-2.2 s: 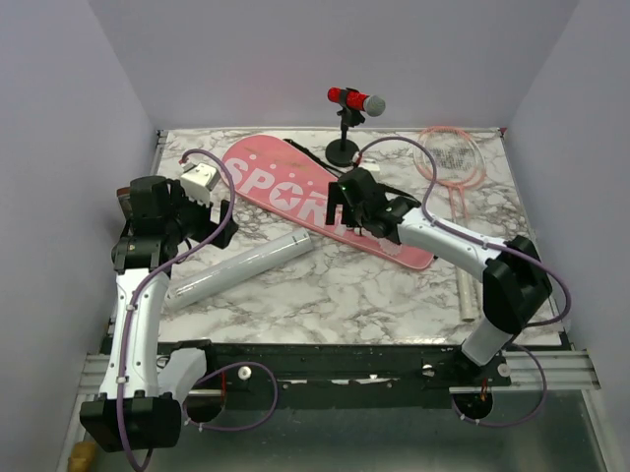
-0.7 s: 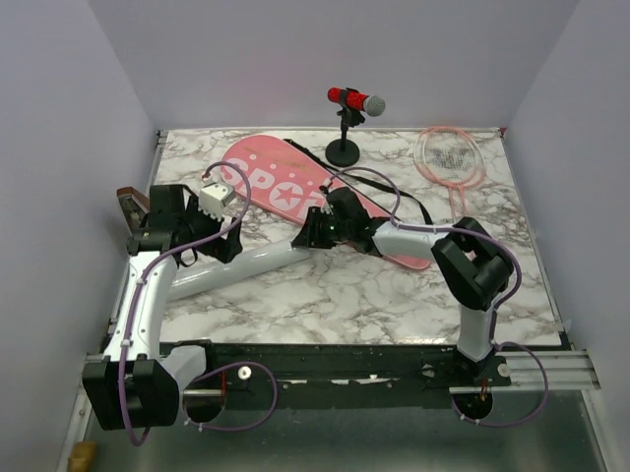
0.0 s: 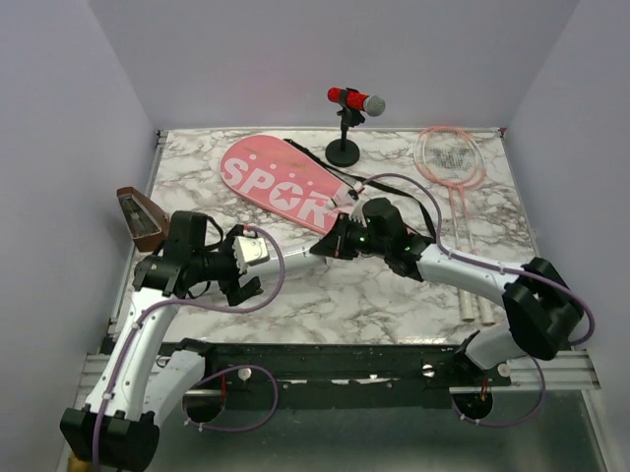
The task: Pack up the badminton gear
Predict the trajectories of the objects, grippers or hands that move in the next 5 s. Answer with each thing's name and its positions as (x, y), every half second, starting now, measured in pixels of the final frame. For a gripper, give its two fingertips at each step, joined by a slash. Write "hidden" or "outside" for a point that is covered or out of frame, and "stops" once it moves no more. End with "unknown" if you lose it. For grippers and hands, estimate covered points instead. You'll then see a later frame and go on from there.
white shuttlecock tube: (248, 271) (250, 277) (249, 282) (245, 286) (240, 291) (238, 293) (237, 294) (238, 294) (240, 290) (246, 281) (252, 280)
white shuttlecock: (341, 200) (341, 200) (341, 200) (341, 200) (341, 200) (341, 200) (341, 200) (341, 201) (339, 195) (332, 180) (337, 221)
white shuttlecock: hidden hidden hidden hidden hidden (358, 219) (358, 219) (358, 219) (363, 219) (374, 218) hidden
robot's left gripper: (254, 256)/(263, 290) (264, 257)/(268, 291) (265, 262)/(266, 297) (262, 267)/(263, 294) (260, 281)/(258, 309) (262, 279)/(259, 308) (262, 281)/(259, 310) (262, 284)/(259, 312) (259, 277)/(259, 304) (261, 268)/(264, 295) (264, 267)/(268, 293)
robot's right gripper: (313, 250)/(313, 250) (312, 260)/(312, 260) (302, 262)/(302, 262) (303, 264)/(306, 264) (335, 165)/(357, 168) (343, 197)/(363, 198) (341, 185)/(358, 186) (340, 188)/(346, 189) (342, 203)/(342, 203) (332, 183)/(332, 183) (339, 224)/(339, 224)

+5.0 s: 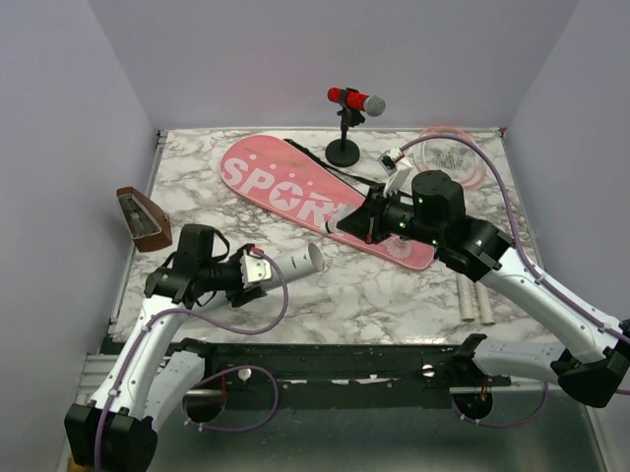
white shuttlecock tube: (252, 280) (255, 278) (254, 282) (253, 287) stops
white shuttlecock: (337, 221) (332, 237) (319, 252) (314, 266) (315, 266) (314, 265) (314, 264) (311, 267) hidden hidden hidden
robot's left gripper: (264, 267)/(268, 293) (267, 262)/(271, 289) (270, 268)/(270, 296) (272, 271)/(271, 300) (272, 272)/(272, 301) (273, 272)/(273, 300) (273, 271)/(273, 299) (273, 274)/(273, 303) stops
robot's right gripper: (339, 223)/(339, 223) (336, 236)/(336, 236) (314, 249)/(314, 249) (312, 254)/(321, 249) (324, 249)/(334, 243) (332, 262)/(343, 257) (319, 267)/(328, 263) (347, 232)/(367, 229) (386, 207)/(406, 213) (373, 201)/(388, 205) (374, 205)/(377, 206)

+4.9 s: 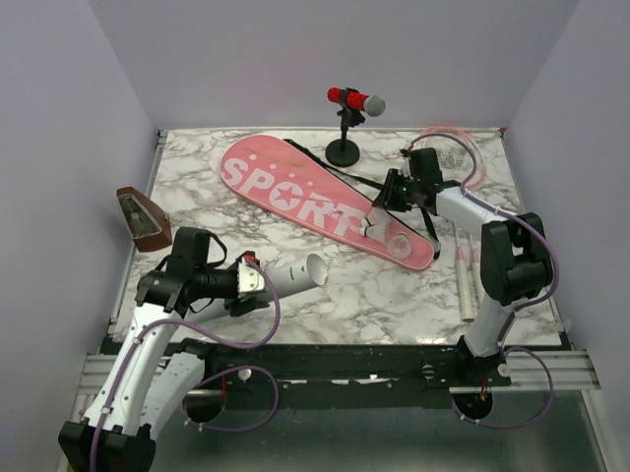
white shuttlecock tube: (252, 290) (253, 288) (256, 283) (259, 279) (260, 279) (259, 280) (258, 281) (258, 282) stops
white shuttlecock: (374, 218) (377, 204) (356, 209) (334, 230) (319, 247) (317, 252) (316, 253) (315, 254) (313, 256) hidden hidden
robot's left gripper: (270, 277)/(271, 305) (270, 274)/(271, 302) (272, 270)/(274, 298) (274, 264)/(277, 291) (274, 264)/(277, 291) (274, 266)/(276, 293) (274, 266)/(276, 293) (274, 267)/(276, 295) stops
robot's right gripper: (374, 205)/(380, 206) (375, 192)/(375, 192) (364, 185)/(364, 185) (340, 222)/(340, 222) (316, 241)/(317, 241) (329, 238)/(339, 234) (327, 252)/(341, 249) (312, 261)/(324, 257) (317, 242)/(334, 236) (375, 220)/(393, 225) (371, 225)/(387, 231)

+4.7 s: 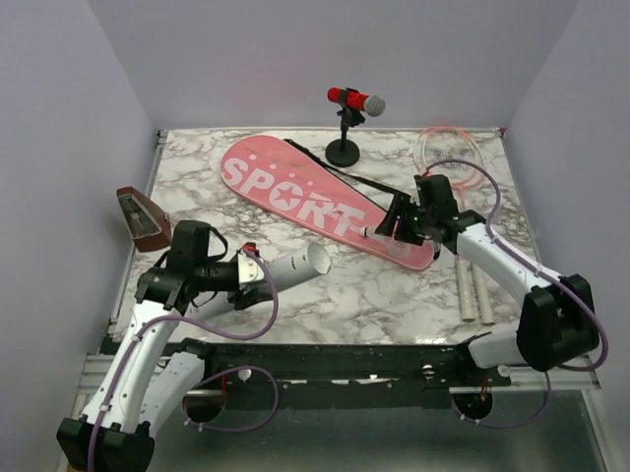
white shuttlecock: (373, 232) (373, 232) (373, 232) (359, 214) (342, 216) (337, 238) (336, 244) (327, 258) (317, 268) stops
robot's right gripper: (377, 231)/(394, 237) (369, 225)/(383, 230) (370, 228)/(377, 231) (367, 207)/(367, 207) (339, 229)/(339, 229) (345, 242)/(345, 242) (346, 248)/(346, 248) (332, 264)/(333, 263) (313, 270)/(318, 266) (328, 260)/(338, 252) (337, 265)/(352, 256)

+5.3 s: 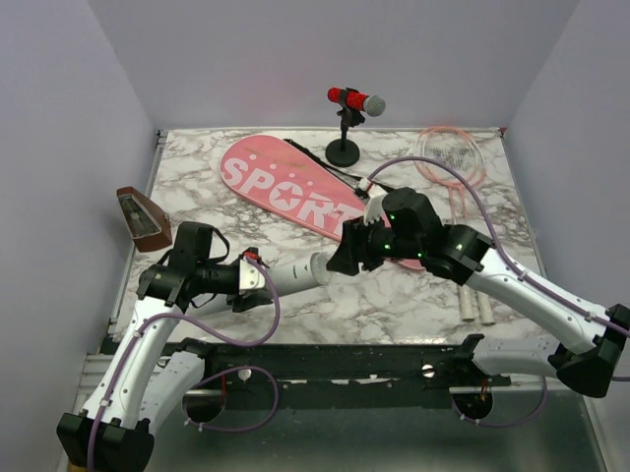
white shuttlecock: hidden hidden hidden hidden hidden hidden hidden hidden (378, 214) (364, 228) (342, 254)
robot's right gripper: (327, 265)/(343, 258) (311, 268)/(325, 262) (319, 248)/(337, 241) (359, 257)/(384, 262) (380, 244)/(399, 257) (377, 238)/(394, 250) (391, 230)/(403, 241) (403, 235)/(403, 235) (393, 217)/(393, 217) (371, 229)/(371, 229) (352, 254)/(352, 254)

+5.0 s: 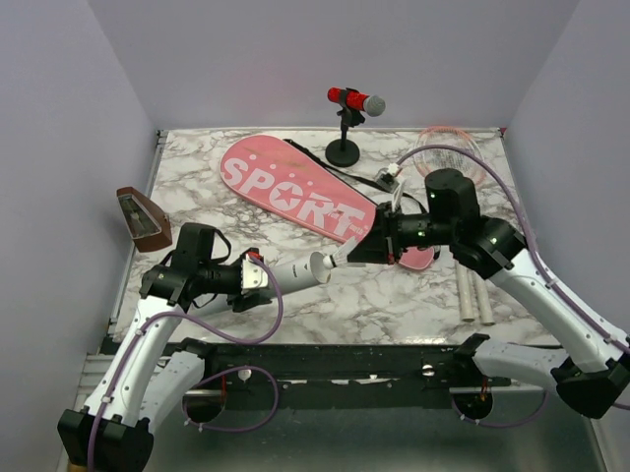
white shuttlecock: (341, 256) (322, 263) (319, 268) (321, 268) (320, 267) (317, 267) hidden (314, 263) (312, 246) (311, 252) (313, 259)
robot's left gripper: (272, 273)/(273, 301) (272, 274)/(273, 301) (272, 274)/(272, 302) (273, 274)/(273, 302) (273, 273)/(274, 301) (274, 273)/(274, 302) (274, 274)/(274, 302) (274, 273)/(274, 301) (268, 261)/(273, 287) (265, 266)/(268, 293) (266, 268)/(268, 294)
robot's right gripper: (348, 257)/(348, 257) (321, 265)/(321, 265) (315, 262)/(323, 253) (343, 253)/(355, 244) (334, 263)/(346, 256) (312, 266)/(321, 262) (304, 273)/(314, 268) (333, 245)/(350, 235) (373, 281)/(398, 287) (387, 267)/(406, 270) (385, 272)/(403, 274)

